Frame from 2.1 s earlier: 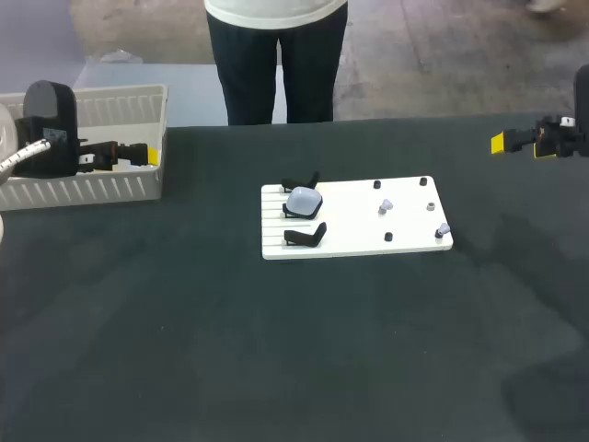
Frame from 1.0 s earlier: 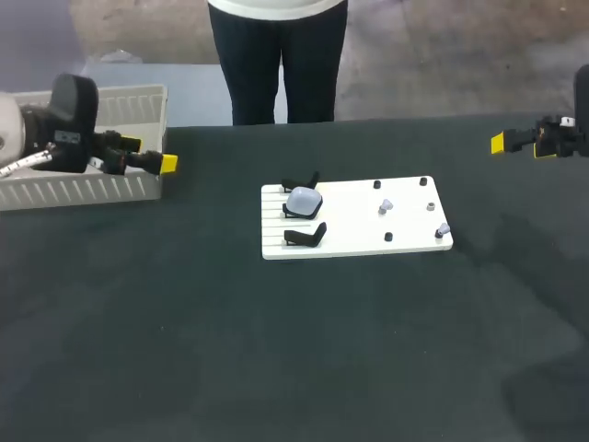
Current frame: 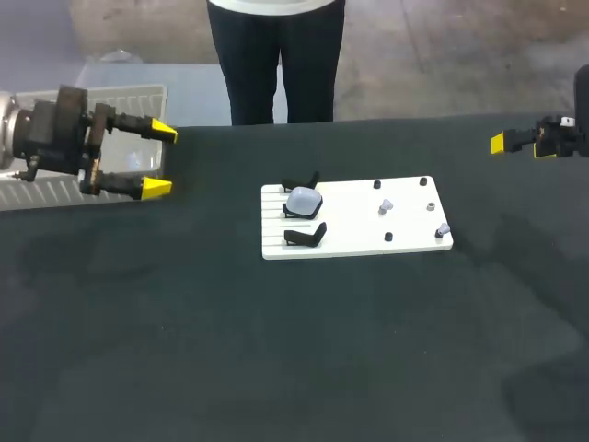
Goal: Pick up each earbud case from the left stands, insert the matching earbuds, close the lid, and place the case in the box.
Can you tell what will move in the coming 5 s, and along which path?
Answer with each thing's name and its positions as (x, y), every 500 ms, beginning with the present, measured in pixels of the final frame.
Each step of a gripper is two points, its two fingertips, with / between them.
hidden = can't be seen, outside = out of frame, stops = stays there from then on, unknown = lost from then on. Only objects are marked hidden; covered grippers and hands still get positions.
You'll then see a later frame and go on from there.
robot's left gripper: (175, 137)/(170, 183) (214, 154)/(212, 197) (259, 167)/(261, 208) (272, 171)/(273, 209) (276, 174)/(281, 211) (289, 177)/(293, 214) (300, 184)/(303, 216) (306, 193)/(308, 215) (308, 198)/(310, 215) stops

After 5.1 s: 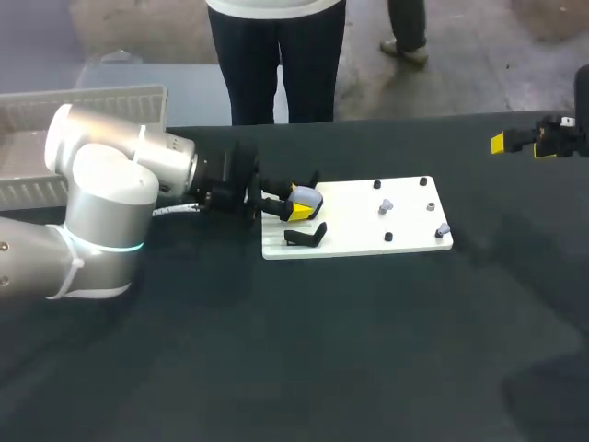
lavender earbud case: (305, 200) (309, 180) (318, 162) (346, 150) (348, 148) (345, 149) (349, 150) (349, 150) (349, 152) (352, 157) (355, 160)
robot's left gripper: (309, 201)/(310, 211) (306, 182)/(307, 192) (322, 163)/(324, 173) (353, 149)/(354, 161) (351, 146)/(350, 157) (351, 147)/(351, 158) (355, 150)/(356, 161) (355, 150)/(355, 161) (355, 150)/(355, 161) (361, 158)/(361, 169) (360, 162)/(361, 173)
robot's right gripper: (495, 149)/(536, 152) (495, 149)/(536, 152) (437, 157)/(477, 154) (384, 171)/(421, 164) (368, 167)/(403, 161) (364, 161)/(398, 155) (372, 161)/(406, 155) (375, 160)/(410, 153) (382, 161)/(416, 153) (377, 164)/(413, 155) (373, 164)/(409, 156)

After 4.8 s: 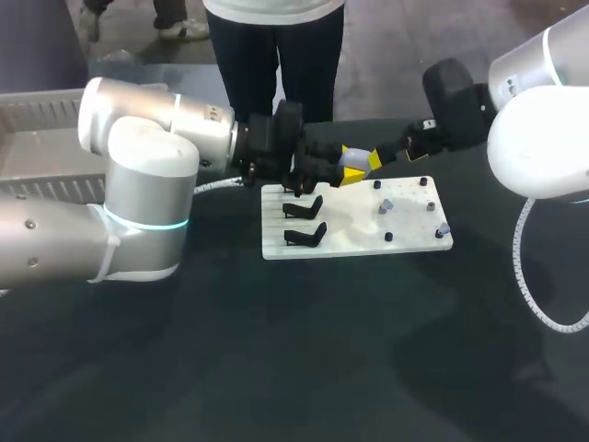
lavender earbud case: (355, 162) (354, 157) (349, 158) (343, 159) (337, 160) stops
robot's left gripper: (362, 163)/(363, 174) (361, 157)/(362, 169) (361, 160)/(363, 172) (350, 157)/(351, 168) (346, 161)/(347, 173) stops
robot's right gripper: (374, 164)/(409, 156) (368, 166)/(403, 158) (369, 158)/(405, 149) (409, 165)/(448, 153) (431, 199)/(475, 183) (436, 216)/(484, 197) (425, 241)/(473, 218) (431, 241)/(465, 226) (438, 238)/(458, 230) (438, 236)/(455, 229) (441, 236)/(453, 231)

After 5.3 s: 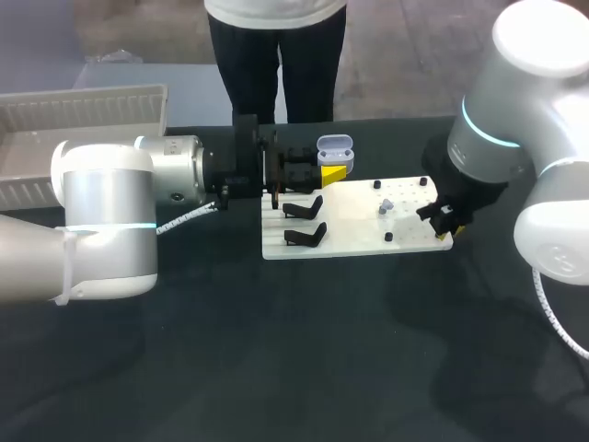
lavender earbud: hidden hidden hidden hidden (414, 167) (404, 162) (386, 154) (353, 137) (339, 139) (341, 143) (342, 144)
robot's right gripper: (443, 235)/(451, 232) (442, 215)/(451, 211) (431, 172)/(441, 168) (428, 168)/(438, 164) (415, 172)/(427, 172) (402, 165)/(414, 169) (384, 161)/(395, 166) (351, 136)/(361, 140) (335, 138)/(345, 142) (340, 145)/(350, 149) (341, 145)/(351, 149)

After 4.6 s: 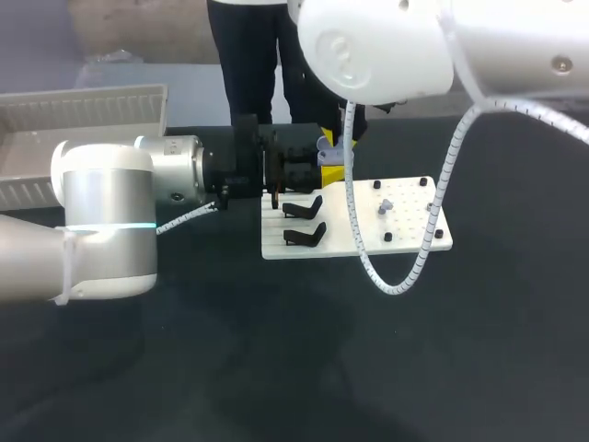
robot's right gripper: (340, 145)/(350, 149) (342, 145)/(351, 149) (341, 148)/(350, 151) (339, 147)/(349, 151) (340, 149)/(350, 153) (340, 154)/(350, 158) (340, 154)/(350, 158) (317, 140)/(353, 153) (339, 152)/(405, 169) (367, 166)/(431, 189) (382, 169)/(443, 193)

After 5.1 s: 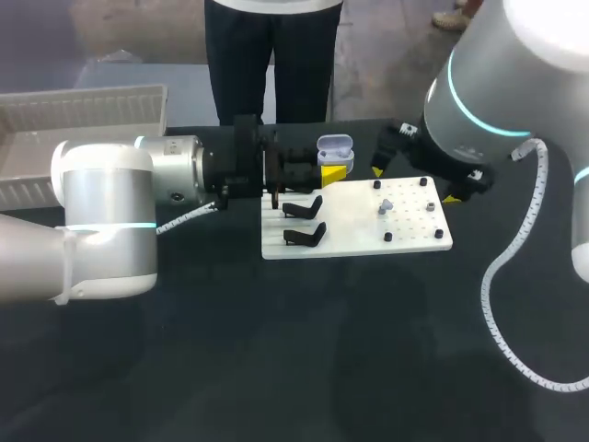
lavender earbud: (387, 205) (387, 205) (387, 205) (387, 205) (387, 205) (387, 205) (387, 206) (389, 206) (394, 205) (396, 195) (387, 174)
robot's right gripper: (384, 173)/(445, 196) (386, 199)/(440, 216) (372, 202)/(423, 218) (370, 205)/(411, 218) (378, 207)/(401, 214) (376, 209)/(395, 215) (380, 210)/(391, 214) (382, 210)/(391, 213) (384, 208)/(394, 210) (398, 206)/(409, 206) (388, 185)/(399, 184)

